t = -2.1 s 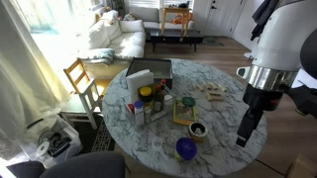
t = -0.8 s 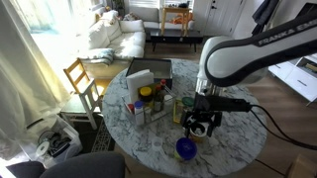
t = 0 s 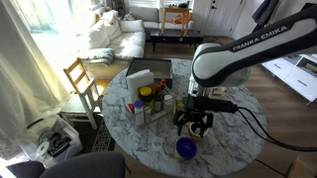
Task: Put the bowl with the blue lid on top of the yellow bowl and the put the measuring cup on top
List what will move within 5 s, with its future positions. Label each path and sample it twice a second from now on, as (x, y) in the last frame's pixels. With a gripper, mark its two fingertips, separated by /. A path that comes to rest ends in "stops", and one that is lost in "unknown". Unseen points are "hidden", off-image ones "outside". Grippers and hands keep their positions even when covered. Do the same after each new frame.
gripper: (200, 136)/(180, 135) (199, 141)/(179, 139) (196, 144)/(177, 141) (196, 144)/(176, 141) (195, 143)/(176, 140) (196, 143)/(177, 140) (197, 143)/(178, 141) (196, 145)/(177, 143) (196, 149)/(177, 147) (196, 153)/(177, 149) (196, 155)/(177, 150)

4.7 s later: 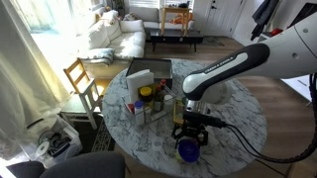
bowl with blue lid: (188, 151) (187, 153) (186, 144) (188, 130) (190, 129) (195, 124) (197, 125) stops
gripper: (197, 154)/(177, 149) (196, 156)/(177, 150) (195, 151)/(176, 145) (197, 134)/(178, 126) (198, 133)/(179, 126) (204, 129)/(186, 121) (209, 129)/(191, 121) stops

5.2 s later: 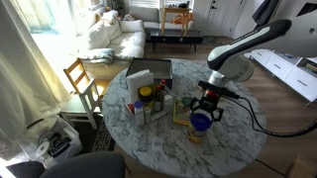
bowl with blue lid: (200, 124) (200, 124) (200, 125) (201, 125) (202, 126) (206, 129) stops
yellow bowl: (197, 133) (197, 133) (197, 133) (197, 133) (199, 135) (202, 138) stops
gripper: (209, 129)/(192, 120) (209, 129)/(192, 120) (209, 130)/(192, 121) (209, 130)/(192, 121) (211, 132)/(193, 123) (214, 138)/(197, 129) (216, 134)/(198, 125) (213, 119)/(196, 112) (201, 110)/(183, 105) (185, 119)/(165, 119) (184, 119)/(165, 120)

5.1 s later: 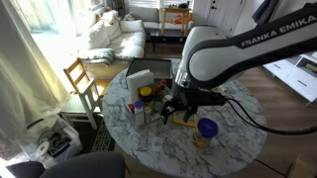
translucent measuring cup: (158, 145) (158, 145) (158, 145) (158, 145) (158, 145) (158, 145) (157, 144) (157, 144) (156, 143) (163, 127) (174, 112)
gripper: (184, 121)/(165, 123) (181, 128)/(163, 134) (180, 132)/(162, 138) (178, 130)/(160, 136) (176, 133)/(159, 139) (173, 135)/(156, 141) (171, 137)/(156, 141) (165, 139)/(160, 140) (160, 139)/(160, 139) (167, 122)/(166, 123) (180, 109)/(180, 109)

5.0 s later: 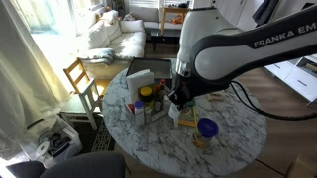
translucent measuring cup: (174, 112) (180, 112) (193, 110) (200, 115) (208, 119) stops
gripper: (180, 109)/(180, 109) (185, 108)/(185, 108) (197, 106)/(197, 106) (206, 112)/(206, 112) (211, 115)/(210, 115) (213, 116)/(212, 116) (212, 116)/(211, 116) (213, 116)/(212, 117) (215, 110)/(209, 117) (216, 106)/(207, 115) (218, 101)/(207, 111)

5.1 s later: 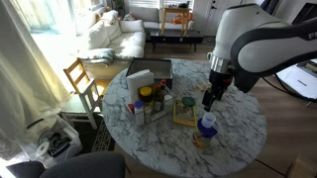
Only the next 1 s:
gripper: (218, 100)/(208, 110) (221, 88)/(211, 99) (231, 80)/(217, 89)

